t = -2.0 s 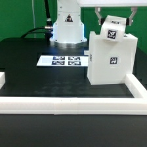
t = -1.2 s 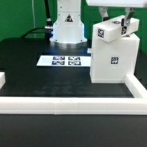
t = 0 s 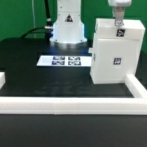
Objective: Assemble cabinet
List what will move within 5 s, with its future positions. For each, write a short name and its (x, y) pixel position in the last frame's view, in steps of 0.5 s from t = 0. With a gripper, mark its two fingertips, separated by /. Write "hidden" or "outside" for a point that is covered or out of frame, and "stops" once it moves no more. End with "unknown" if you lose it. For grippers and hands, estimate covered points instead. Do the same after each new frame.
white cabinet top: (119, 29) (120, 29) (118, 28) (116, 28) stops
gripper: (117, 24)/(119, 25) (118, 24)/(121, 26) (120, 21)/(123, 23) (122, 17)/(125, 17) (115, 17)/(131, 18) (110, 21)/(139, 19) (109, 21)/(140, 18) (111, 21)/(138, 18) (121, 19)/(134, 16) (126, 22)/(128, 19) (128, 23)/(127, 20)

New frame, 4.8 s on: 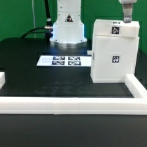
gripper: (128, 22)/(126, 19) (125, 25)/(125, 22) (121, 30)/(121, 26) (120, 31)/(121, 27) (118, 30)/(123, 27) (114, 31)/(126, 28) (111, 31)/(126, 29) (109, 31)/(128, 29) (108, 31)/(129, 30) (105, 30)/(126, 30) (106, 30)/(126, 31)

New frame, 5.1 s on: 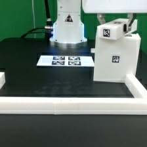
white cabinet top: (117, 29) (118, 29) (119, 29) (120, 29) (119, 30) (118, 31) stops
white cabinet body: (116, 57) (117, 57) (117, 57) (117, 57) (116, 57) (113, 59) stops
gripper: (107, 30)/(125, 31) (107, 29)/(122, 31) (110, 29)/(120, 32) (113, 29)/(117, 33) (113, 29)/(114, 32) (114, 29)/(114, 33) (115, 27)/(116, 31) (120, 18)/(122, 19) (116, 18)/(129, 20) (110, 20)/(137, 19) (107, 21)/(138, 18)

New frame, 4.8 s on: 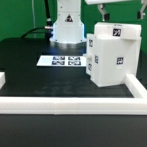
gripper: (109, 21)/(138, 19) (107, 22)/(137, 19) (111, 23)/(136, 19) (115, 25)/(130, 21) (118, 30)/(123, 25) (118, 31)/(120, 27) (118, 31)/(120, 27) (114, 31)/(124, 27) (111, 30)/(126, 27) (109, 29)/(128, 27) (108, 29)/(129, 27)

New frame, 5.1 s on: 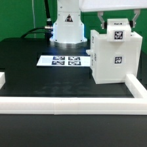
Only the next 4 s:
gripper: (108, 28)/(129, 27) (108, 28)/(128, 27) (109, 27)/(127, 28) (111, 27)/(126, 29) (112, 27)/(123, 29) (115, 27)/(121, 30) (118, 27)/(118, 31) stops

